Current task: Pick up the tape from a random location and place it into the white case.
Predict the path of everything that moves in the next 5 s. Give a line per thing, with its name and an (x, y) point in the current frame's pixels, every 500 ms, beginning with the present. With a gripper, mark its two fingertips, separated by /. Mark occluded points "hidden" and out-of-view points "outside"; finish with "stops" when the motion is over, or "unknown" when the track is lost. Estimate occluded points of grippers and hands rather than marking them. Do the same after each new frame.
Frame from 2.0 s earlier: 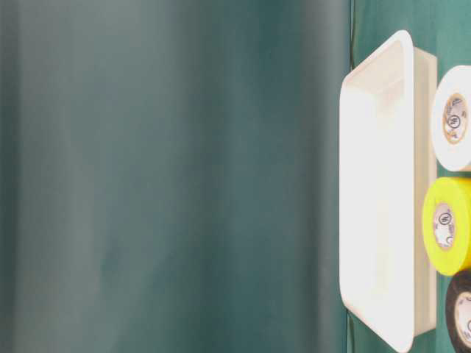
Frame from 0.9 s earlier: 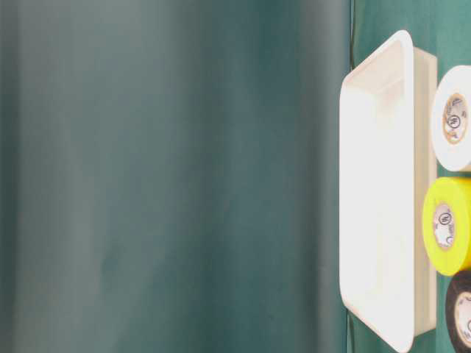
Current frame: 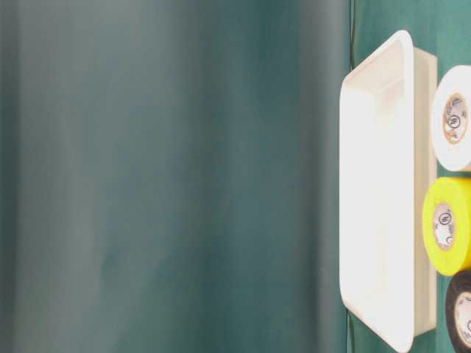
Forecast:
black robot gripper: outside outside outside outside (12, 169)/(57, 152) (8, 125)/(54, 117) (42, 110)/(83, 106) (126, 106)/(150, 107) (189, 143)/(194, 131) (193, 143)/(199, 130) (260, 139)/(255, 129)

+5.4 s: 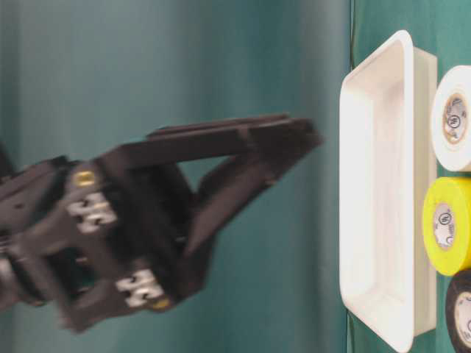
red tape roll: hidden hidden hidden hidden hidden hidden hidden hidden hidden (360, 136) (137, 169)
black robot gripper: (316, 136)/(303, 128) (422, 118)/(401, 124) outside outside outside outside outside outside outside (368, 134)/(350, 137) (156, 163)/(160, 157)

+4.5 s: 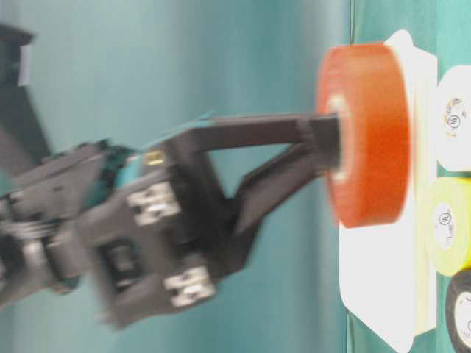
red tape roll: (364, 135) (141, 168) (48, 184) (50, 184) (53, 181) (55, 178) (76, 177) (110, 178) (143, 180) (177, 185) (210, 190)
black robot gripper: (372, 134)/(353, 137) (160, 163)/(164, 157) (72, 177)/(86, 167) (74, 177)/(88, 167) (76, 174)/(91, 166) (79, 170)/(93, 164) (95, 171)/(106, 166) (121, 174)/(126, 172) (150, 179)/(151, 177) (182, 184)/(183, 182) (215, 189)/(215, 188)

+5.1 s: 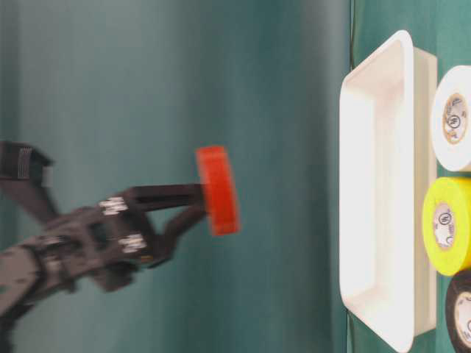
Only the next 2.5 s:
red tape roll: (218, 191) (323, 202) (361, 206) (373, 204) (402, 205) (402, 205)
black robot gripper: (223, 190)/(222, 189) (327, 203)/(322, 202) (365, 206)/(358, 206) (371, 204)/(362, 208) (369, 200)/(352, 219) (341, 204)/(327, 219)

